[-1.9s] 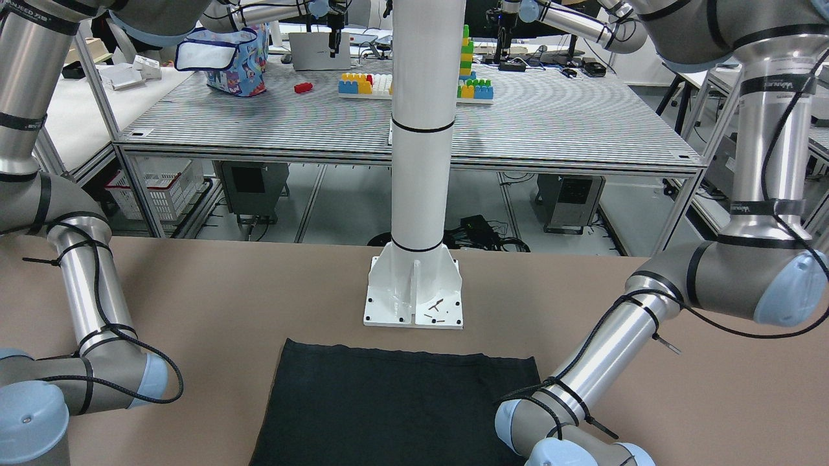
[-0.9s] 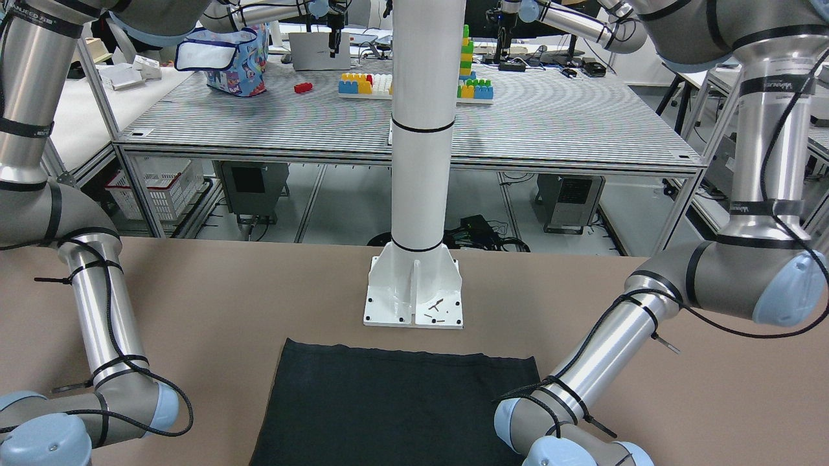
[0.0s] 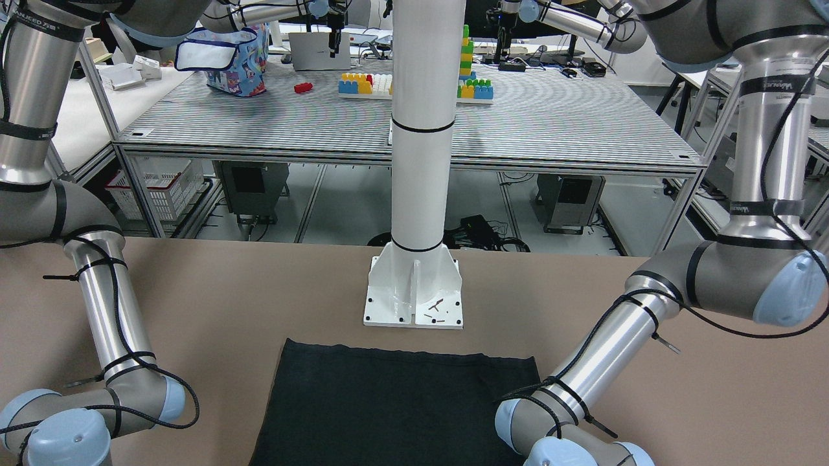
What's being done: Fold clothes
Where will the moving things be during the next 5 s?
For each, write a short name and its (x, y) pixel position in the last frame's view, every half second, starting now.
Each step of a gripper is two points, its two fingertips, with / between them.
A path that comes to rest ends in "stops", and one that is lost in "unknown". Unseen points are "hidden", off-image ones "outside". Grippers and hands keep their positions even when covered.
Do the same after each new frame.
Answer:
left gripper: outside outside outside outside outside outside outside outside outside (260, 463)/(315, 462) (265, 431)/(316, 430)

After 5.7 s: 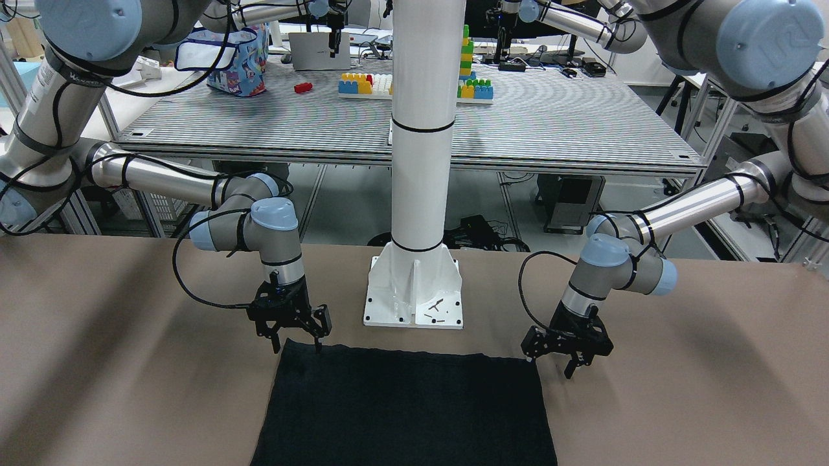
left gripper: (276, 352)/(319, 351) (277, 350)/(319, 349) (278, 348)/(320, 346) (277, 347)/(319, 346) (275, 347)/(317, 347) (274, 346)/(314, 347) (276, 345)/(307, 346) (279, 344)/(300, 345) (283, 344)/(296, 345) stops
right gripper: (530, 366)/(567, 378) (528, 363)/(555, 371) (525, 360)/(542, 364) (526, 359)/(536, 361) (527, 360)/(534, 361) (528, 361)/(532, 361) (528, 361)/(532, 361) (527, 360)/(531, 361) (527, 360)/(531, 361) (527, 360)/(531, 361) (524, 351)/(528, 353)

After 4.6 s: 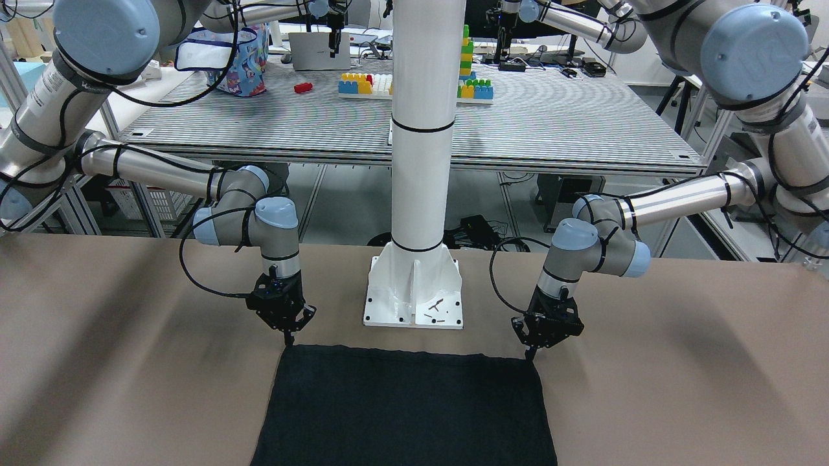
black T-shirt: (405, 408) (405, 408) (406, 403) (406, 395) (407, 387) (412, 362) (413, 381) (414, 397) (416, 410) (417, 423) (418, 424)
left gripper: (288, 346)/(291, 346) (288, 343)/(291, 343) (290, 327)/(294, 327) (294, 302)/(299, 302) (298, 277)/(303, 276) (304, 231)/(309, 231) (282, 273)/(287, 273) (266, 319)/(272, 319) (256, 369)/(261, 368) (245, 417)/(251, 416) outside
right gripper: (527, 360)/(531, 361) (524, 349)/(527, 350) (520, 329)/(524, 330) (516, 303)/(520, 304) (512, 276)/(516, 277) (519, 244)/(523, 245) (542, 295)/(547, 296) outside outside outside outside

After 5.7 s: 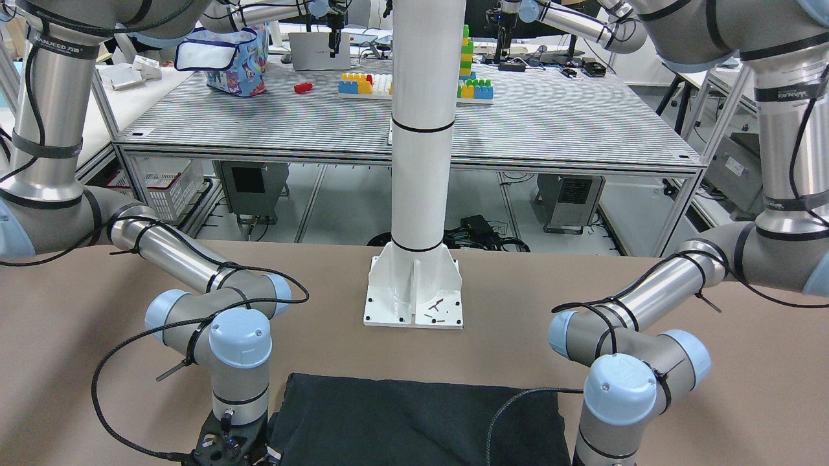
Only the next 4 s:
black T-shirt: (418, 425) (418, 425) (418, 425) (418, 425) (418, 425) (418, 425) (413, 426) (405, 428) (396, 430)

